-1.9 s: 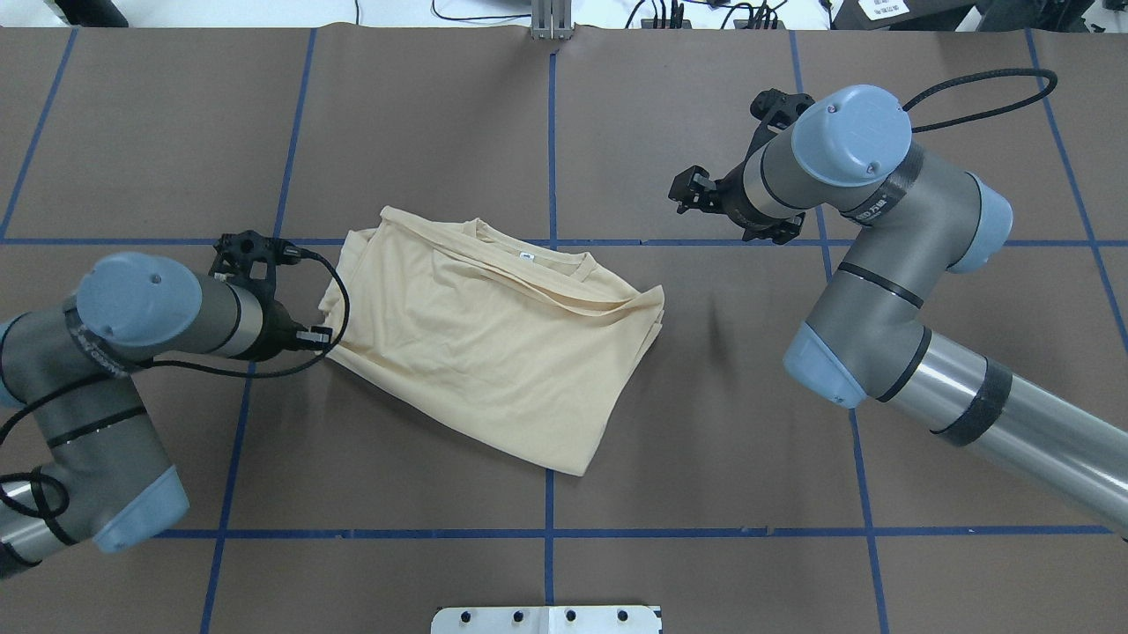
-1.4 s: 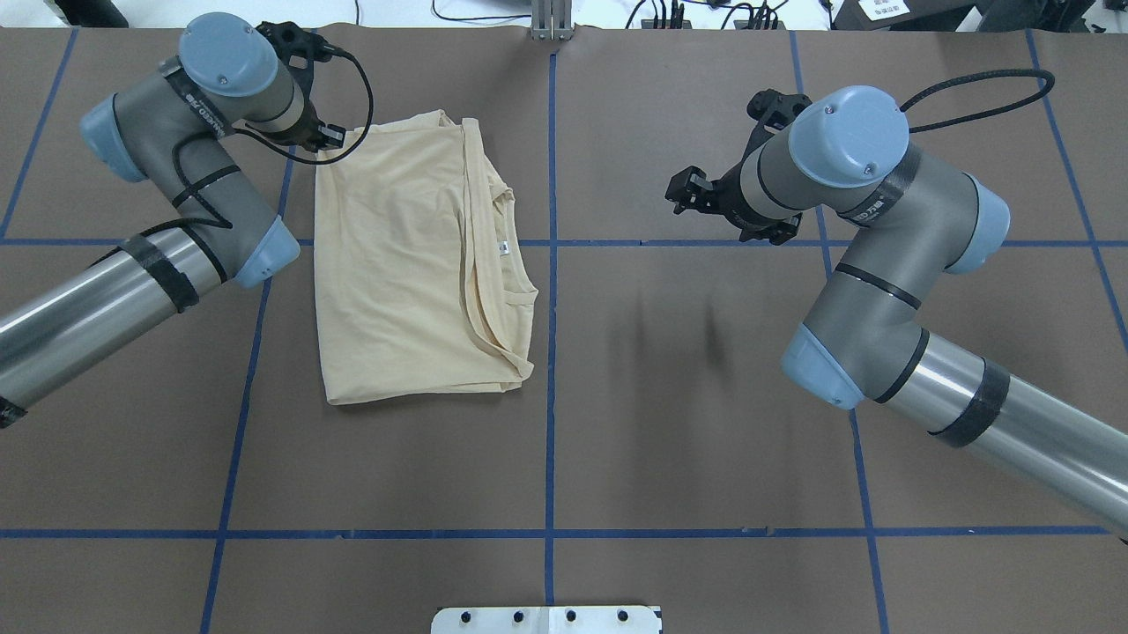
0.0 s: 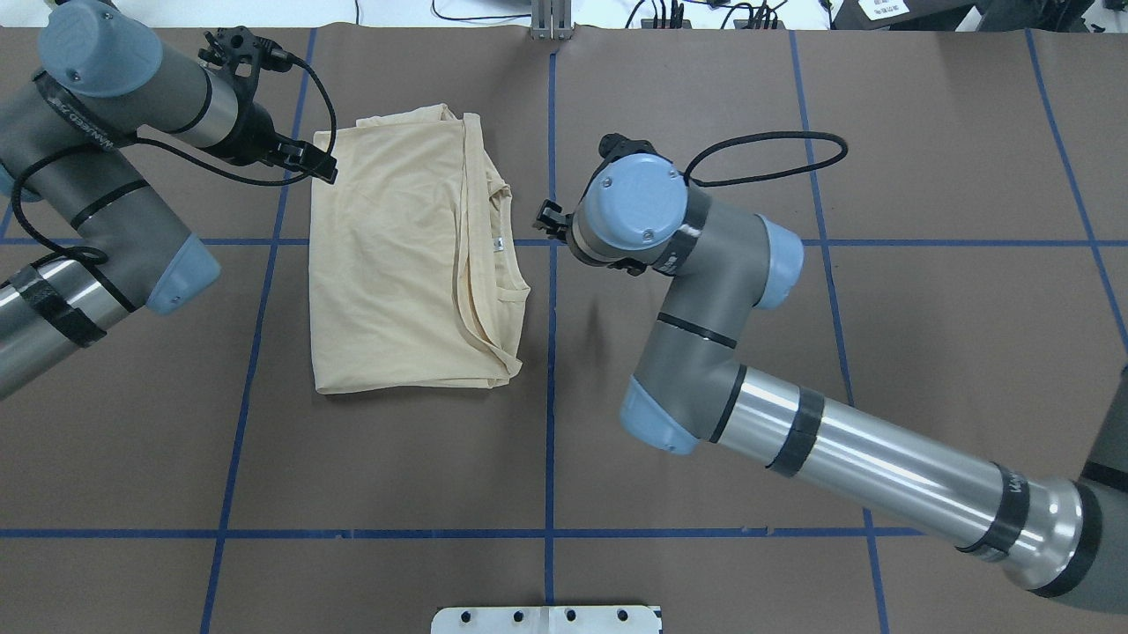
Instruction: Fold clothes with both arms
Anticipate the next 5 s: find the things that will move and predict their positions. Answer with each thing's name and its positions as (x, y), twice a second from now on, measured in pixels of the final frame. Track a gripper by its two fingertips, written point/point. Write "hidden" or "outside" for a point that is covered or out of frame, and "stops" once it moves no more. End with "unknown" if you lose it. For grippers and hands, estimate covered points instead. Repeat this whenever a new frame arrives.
cream T-shirt: (414, 255) (414, 255) (414, 255) (414, 255) (414, 255) (414, 255) (414, 255) (414, 255) (463, 283) (500, 309) (506, 313)
robot's right gripper: (524, 248)/(572, 270) (524, 282)/(543, 290) (524, 287)/(544, 296) (523, 286)/(543, 294) (517, 286)/(537, 294) (516, 290)/(535, 298) (517, 292)/(523, 294) (517, 292)/(517, 292) (585, 327)/(585, 328) (616, 361)/(622, 364) (561, 327)/(609, 344)

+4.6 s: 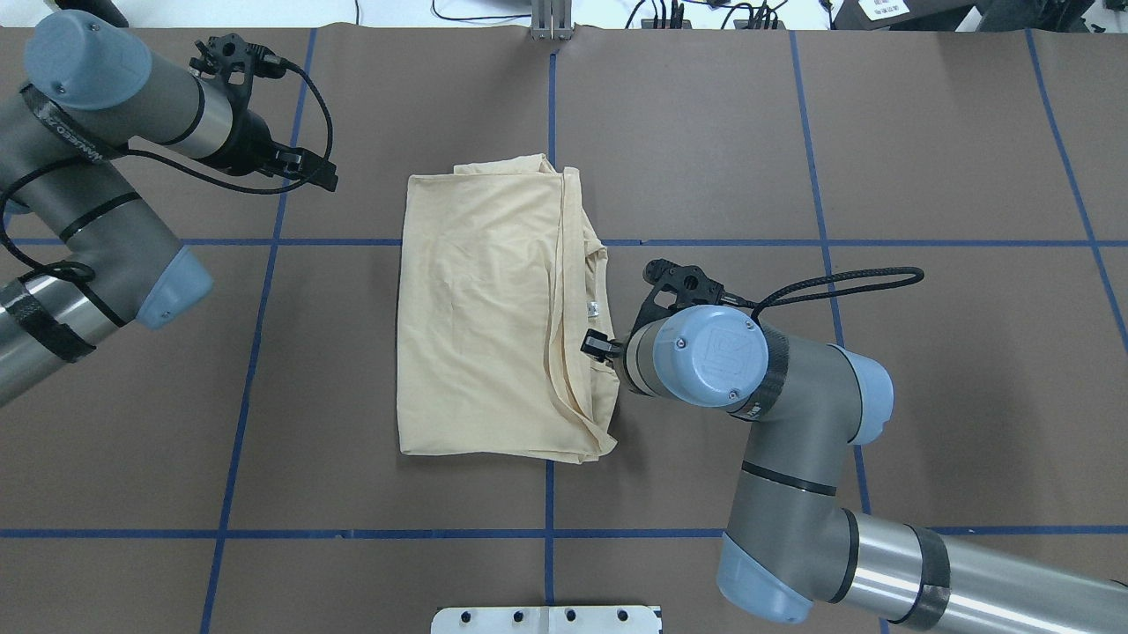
robot's left gripper: (277, 170)/(333, 184) (278, 170)/(334, 184) (278, 170)/(334, 184) (278, 170)/(334, 184) (277, 170)/(334, 184) (279, 171)/(335, 185) (310, 201)/(366, 211) (366, 336)/(425, 337) (393, 419)/(452, 414) (405, 435)/(429, 433) (397, 441)/(425, 438)
robot's right gripper: (612, 359)/(625, 365) (544, 319)/(597, 338) (532, 324)/(567, 336) (549, 337)/(560, 340) (589, 336)/(589, 336) (618, 325)/(639, 328) (601, 305)/(661, 319) (610, 305)/(670, 328) (615, 313)/(675, 336) stops

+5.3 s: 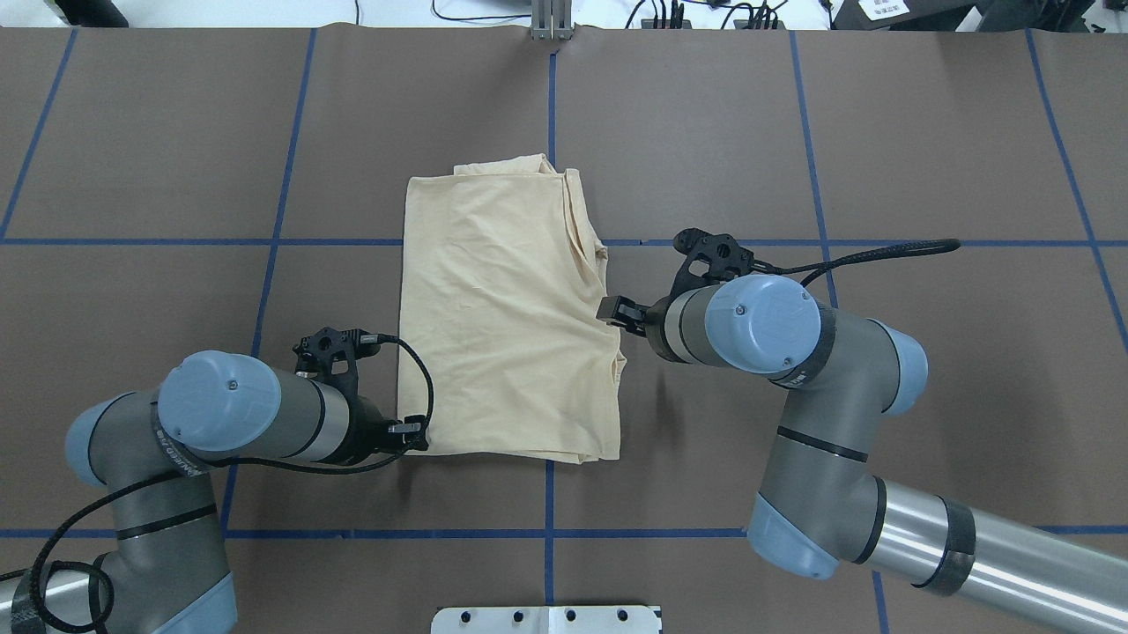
cream T-shirt: (506, 313) (506, 313) (506, 313) (506, 313) (506, 313) (506, 313) (506, 313) (508, 319) (512, 325) (515, 333) (520, 355)
robot's left gripper: (397, 444)/(426, 441) (405, 445)/(427, 443) (409, 447)/(425, 445) (417, 446)/(418, 446) (418, 446)/(419, 446) (418, 446)/(420, 446) (419, 446)/(421, 446) (420, 447)/(421, 446) (421, 447)/(422, 447) (435, 461)/(437, 461) (438, 537)/(440, 537)
robot's right gripper: (613, 319)/(673, 342) (613, 320)/(673, 343) (612, 324)/(672, 346) (604, 333)/(661, 363) (575, 359)/(625, 403) (563, 402)/(606, 450) (551, 418)/(585, 464) (554, 429)/(572, 456) (560, 441)/(562, 443) (573, 460)/(575, 462) (602, 517)/(604, 520)

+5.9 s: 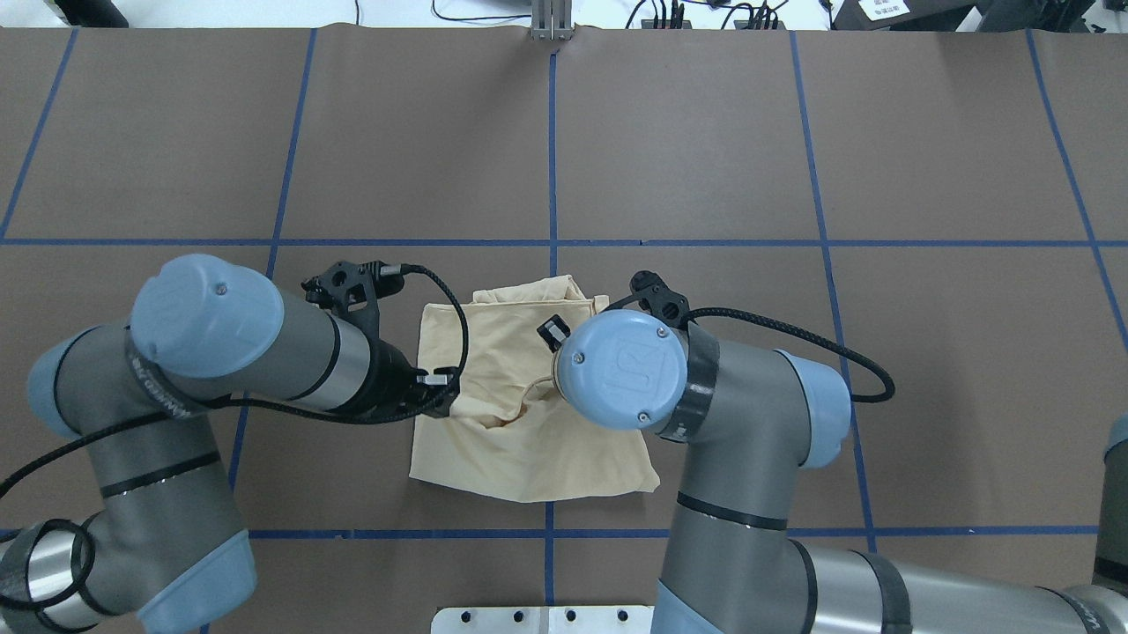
cream T-shirt: (530, 396) (523, 377) (521, 365) (524, 358) stops
robot's left gripper: (445, 412)/(447, 412) (429, 321)/(430, 321) (422, 291)/(424, 290) (398, 270)/(431, 267) (333, 220)/(397, 229) (237, 185)/(296, 208) (51, 169)/(104, 210) outside outside outside outside
robot's right gripper: (576, 372)/(578, 375) (570, 320)/(572, 323) (583, 294)/(585, 296) (562, 242)/(584, 262) (526, 217)/(578, 261) (587, 214)/(651, 245) (815, 207)/(888, 221) (1064, 229)/outside outside outside outside

